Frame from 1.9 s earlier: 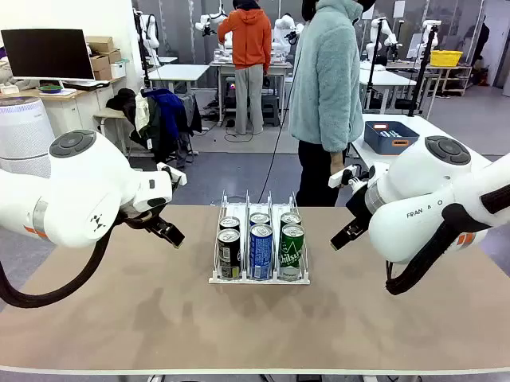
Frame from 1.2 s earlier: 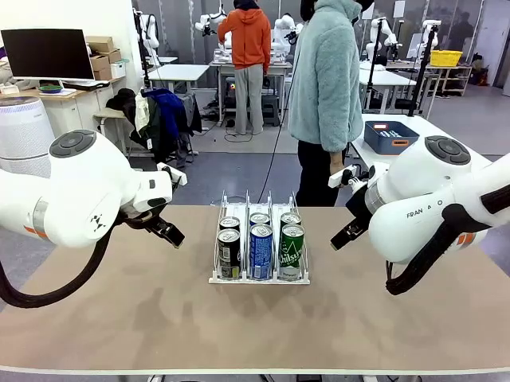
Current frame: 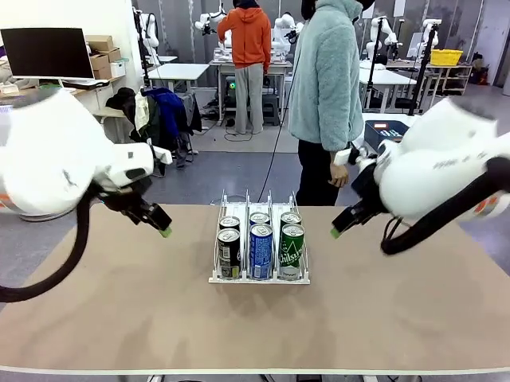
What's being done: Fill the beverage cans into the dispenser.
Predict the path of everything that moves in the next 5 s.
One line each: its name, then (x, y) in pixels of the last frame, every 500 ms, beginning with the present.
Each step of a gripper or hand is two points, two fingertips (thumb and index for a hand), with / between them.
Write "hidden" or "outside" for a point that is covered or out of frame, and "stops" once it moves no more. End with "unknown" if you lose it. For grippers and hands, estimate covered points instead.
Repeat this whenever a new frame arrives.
robot's left gripper: (166, 236)/(139, 223) (130, 193)/(108, 179) (108, 164)/(91, 153) (108, 160)/(94, 151) (77, 77)/(71, 81) (75, 40)/(63, 39) stops
robot's right gripper: (359, 223)/(334, 235) (382, 181)/(359, 188) (396, 146)/(379, 146) (396, 138)/(380, 139) (420, 58)/(404, 60) (432, 15)/(413, 18) (431, 15)/(412, 18) (431, 14)/(412, 17) (431, 15)/(412, 18) (436, 21)/(425, 18) (437, 19)/(426, 17)

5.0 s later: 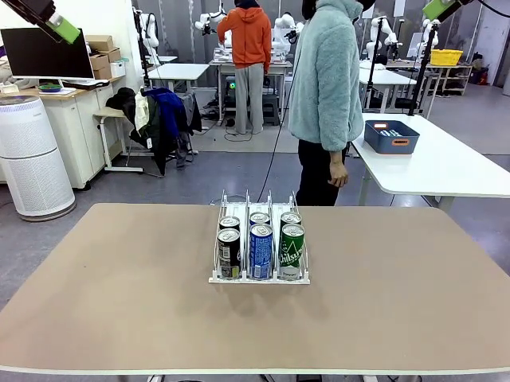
blue plastic bin: (391, 137) (391, 137) (391, 137) (392, 125) (393, 112) (388, 105) (380, 104) (355, 109) (306, 116) (266, 124) (251, 131)
hand on the left: (347, 181)/(342, 186) (347, 181)/(342, 186) (390, 127)/(393, 138) (395, 118)/(397, 129) (399, 108)/(402, 120) (390, 99)/(392, 111) (370, 96)/(371, 109) (328, 98)/(327, 114) (267, 99)/(266, 117) (224, 106)/(221, 120) (207, 113)/(204, 126)
hand on the right: outside outside outside outside (375, 95)/(382, 94) (377, 90)/(386, 90) (381, 88)/(391, 89) (370, 94)/(381, 95) (334, 101)/(346, 104) (306, 108)/(314, 116) (294, 114)/(301, 122)

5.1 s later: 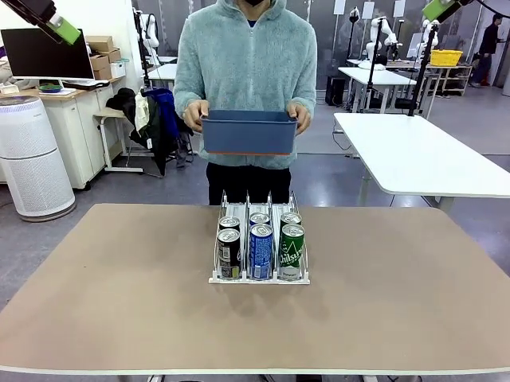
blue plastic bin: (249, 132) (252, 136) (256, 138) (261, 140) (265, 140) (269, 137) (269, 136) (266, 137) (262, 138) stops
black soda can with lime band: hidden hidden hidden hidden hidden (250, 123) (233, 109) (192, 98) (151, 88) (146, 96) (146, 100)
hand on the left: (205, 115)/(202, 127) (207, 120)/(204, 132) (221, 124)/(223, 132) (235, 128)/(243, 132) (245, 127)/(255, 129) (251, 116)/(260, 124) (241, 103)/(246, 118) (205, 95)/(195, 108) (170, 87)/(143, 98) (167, 98)/(142, 108) (167, 99)/(142, 112)
hand on the right: (292, 115)/(300, 123) (295, 118)/(303, 127) (297, 119)/(307, 128) (299, 121)/(311, 130) (302, 121)/(315, 130) (305, 120)/(319, 129) (305, 119)/(320, 129) (300, 120)/(316, 129) (296, 121)/(312, 129) stops

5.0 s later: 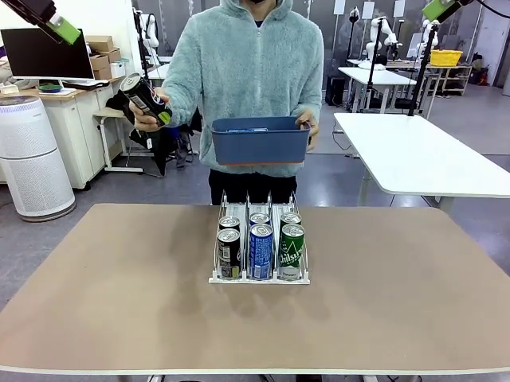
blue plastic bin: (261, 141) (264, 143) (267, 145) stops
blue soda can: (248, 136) (251, 138) (254, 139) stops
hand on the left: (167, 99)/(142, 112) (170, 99)/(145, 114) (172, 98)/(147, 116) (170, 96)/(146, 115) (167, 95)/(144, 115) (163, 93)/(140, 114) (160, 91)/(138, 113) (158, 89)/(137, 112) (159, 90)/(138, 113) stops
hand on the right: (297, 123)/(312, 133) (301, 126)/(315, 136) (304, 129)/(318, 138) (304, 129)/(319, 138) (304, 129)/(319, 138) (304, 130)/(319, 139) (305, 131)/(319, 139) stops
robot's left gripper: (76, 41)/(64, 39) (76, 41)/(64, 39) (76, 41)/(64, 39) (78, 45)/(66, 42) (111, 71)/(94, 64) (131, 89)/(111, 80) (142, 89)/(120, 80) (145, 86)/(123, 79) (144, 94)/(123, 87) (145, 101)/(124, 94) (150, 105)/(131, 98)

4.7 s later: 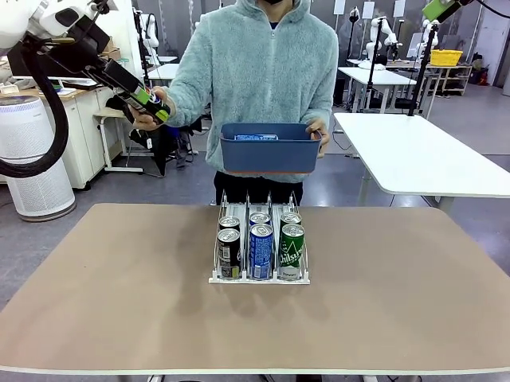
black soda can with lime band: (143, 99) (144, 100) (145, 101) (145, 101) (145, 101) (145, 101) (145, 101) (145, 101) (145, 102) (146, 103) (161, 126)
hand on the left: (160, 92)/(139, 115) (161, 93)/(140, 116) (161, 93)/(140, 116) (161, 93)/(140, 116) (162, 93)/(140, 116) (162, 93)/(140, 116) (164, 87)/(127, 114) (165, 83)/(117, 114) (176, 99)/(144, 131) (217, 123)/(213, 147) (226, 128)/(218, 147)
hand on the right: (308, 131)/(322, 141) (308, 131)/(322, 141) (308, 131)/(322, 140) (308, 130)/(322, 140) (307, 129)/(321, 139) (306, 128)/(320, 138) (303, 128)/(318, 138) (300, 128)/(315, 137) (298, 125)/(313, 135) (303, 125)/(316, 135) (306, 127)/(318, 137)
robot's left gripper: (145, 101)/(125, 94) (149, 104)/(132, 98) (145, 102)/(132, 98) (145, 102)/(131, 97) (145, 103)/(132, 98) (145, 103)/(132, 98) (145, 103)/(132, 98) (145, 103)/(132, 98) (145, 103)/(132, 98) (146, 103)/(132, 99) (163, 123)/(144, 117)

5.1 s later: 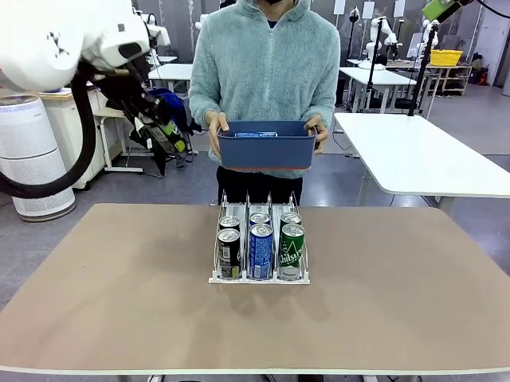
black soda can with lime band: (165, 132) (168, 141) (182, 165) (203, 202) (205, 212) (213, 222) (223, 237) (224, 244) (225, 252) stops
robot's left gripper: (168, 130)/(149, 123) (177, 149)/(158, 141) (189, 165)/(169, 158) (215, 212)/(191, 204) (214, 215)/(191, 207) (222, 221)/(198, 213) (234, 249)/(213, 236) (233, 258)/(214, 245) (232, 256)/(214, 242) stops

